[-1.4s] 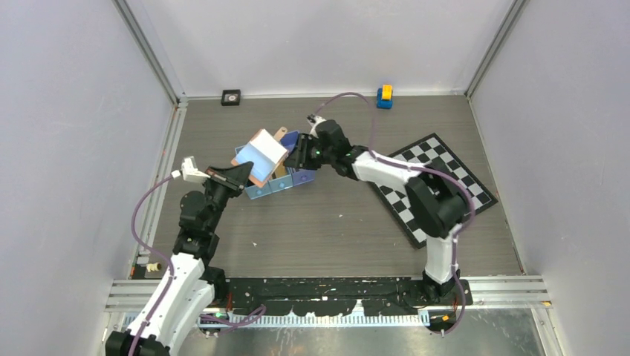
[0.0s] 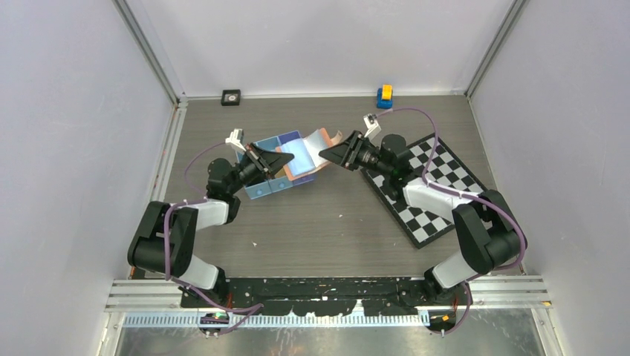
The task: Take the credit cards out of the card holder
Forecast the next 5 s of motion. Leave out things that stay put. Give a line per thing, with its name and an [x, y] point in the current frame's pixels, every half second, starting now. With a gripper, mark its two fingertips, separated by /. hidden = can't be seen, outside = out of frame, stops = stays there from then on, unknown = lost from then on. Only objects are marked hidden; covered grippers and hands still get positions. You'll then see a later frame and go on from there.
brown card holder: [306, 154] [303, 158] [316, 166] [328, 180] [327, 191] [324, 194] stops
robot's left gripper: [293, 155]/[293, 155] [295, 156]/[295, 155] [307, 164]/[308, 163] [329, 182]/[334, 180] [304, 172]/[313, 167] [296, 174]/[304, 169] [302, 177]/[306, 174] [316, 180]/[318, 179] [320, 185]/[322, 185] [314, 195]/[316, 195] [315, 195]/[316, 195]
robot's right gripper: [319, 154]/[323, 155] [309, 162]/[310, 162] [323, 169]/[324, 169] [344, 185]/[345, 185] [338, 190]/[347, 187] [315, 202]/[328, 195] [310, 206]/[326, 200] [330, 189]/[331, 189] [327, 188]/[327, 188] [330, 186]/[330, 186] [326, 199]/[326, 199]

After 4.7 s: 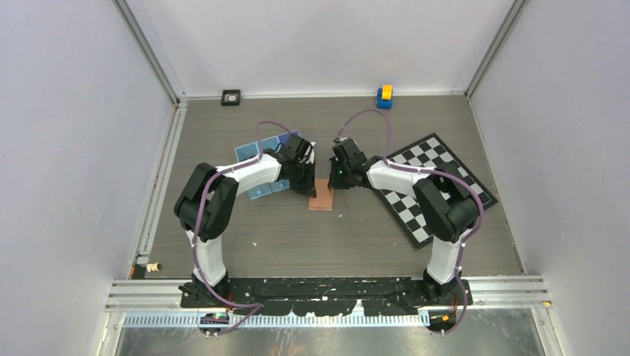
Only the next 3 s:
robot's left gripper: [315, 195]/[316, 195] [315, 195]/[316, 195] [288, 180]/[311, 183] [262, 178]/[289, 185] [253, 173]/[282, 180] [239, 174]/[268, 178] [225, 172]/[253, 174]
robot's right gripper: [330, 187]/[330, 187] [323, 201]/[323, 201] [345, 169]/[358, 168] [374, 161]/[402, 161] [406, 180]/[432, 182] [419, 168]/[443, 175] [420, 168]/[444, 176]

